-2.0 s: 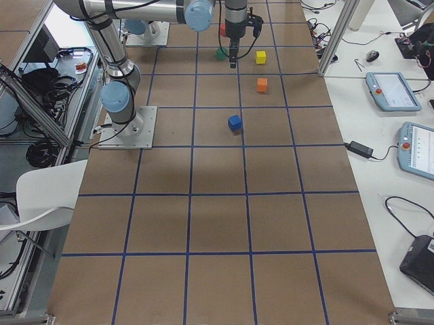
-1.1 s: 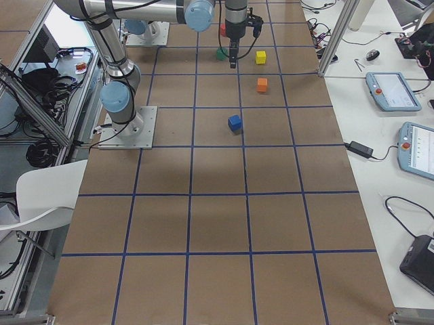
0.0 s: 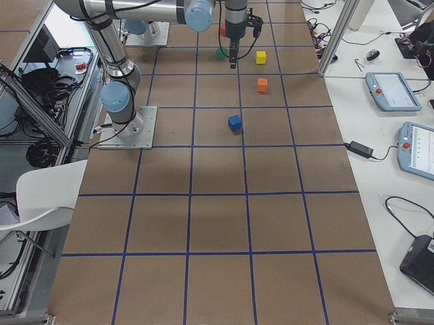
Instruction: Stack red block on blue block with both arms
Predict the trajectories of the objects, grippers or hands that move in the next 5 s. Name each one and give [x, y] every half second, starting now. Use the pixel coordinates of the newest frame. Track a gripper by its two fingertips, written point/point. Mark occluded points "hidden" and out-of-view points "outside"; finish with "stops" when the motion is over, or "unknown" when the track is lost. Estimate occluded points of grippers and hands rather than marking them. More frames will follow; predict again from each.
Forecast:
red block: [225, 30] [225, 30] [225, 30] [225, 30] [225, 30] [225, 30] [226, 30] [227, 30] hidden hidden [240, 57]
robot's left gripper: outside outside outside [230, 6]/[228, 13] [229, 15]/[225, 22] [229, 22]/[224, 28] [226, 27]/[221, 33] [227, 26]/[223, 31] [239, 17]/[236, 21] [246, 24]/[246, 29] [241, 49]/[241, 54]

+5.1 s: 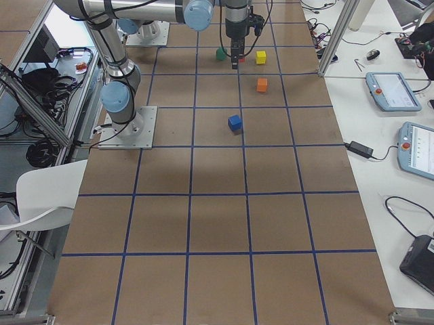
red block: [240, 57] [240, 64] [239, 72] stops
robot's left gripper: [239, 54]/[240, 60] [236, 65]/[237, 71] [248, 47]/[250, 56] [246, 5]/[246, 14] outside outside outside outside stops
robot's right gripper: [236, 56]/[235, 69] [236, 57]/[235, 69] [236, 57]/[235, 70] [236, 57]/[235, 70] [235, 57]/[234, 70] [231, 54]/[232, 67] [237, 55]/[240, 67] [240, 58]/[245, 69] [235, 61]/[240, 72] [235, 62]/[239, 73] [234, 66]/[238, 75]

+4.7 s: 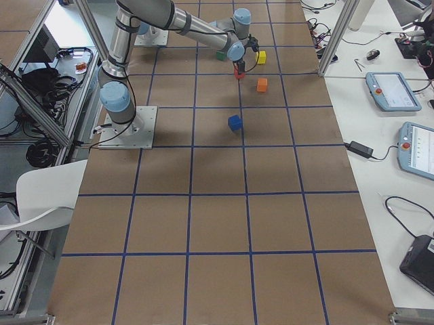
red block: [239, 72] [241, 73] [243, 74] [243, 78] [237, 96] [236, 103] [236, 109] [236, 115] stops
robot's right gripper: [234, 64]/[239, 75] [235, 68]/[238, 75] [239, 64]/[242, 70] [241, 73]/[241, 80] [234, 91]/[235, 99] [231, 107]/[234, 116] [233, 109]/[236, 117] stops

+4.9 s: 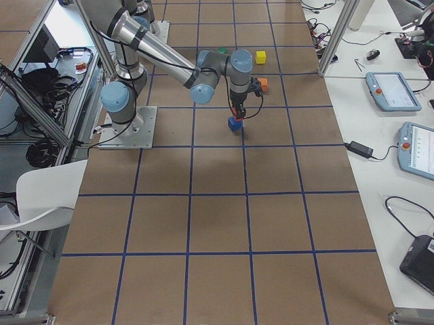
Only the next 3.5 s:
robot's right gripper: [235, 110]/[239, 118] [235, 110]/[238, 119] [234, 110]/[238, 119] [233, 109]/[238, 120] [231, 101]/[236, 115] [230, 79]/[229, 94] [229, 56]/[225, 70] [226, 53]/[222, 66]

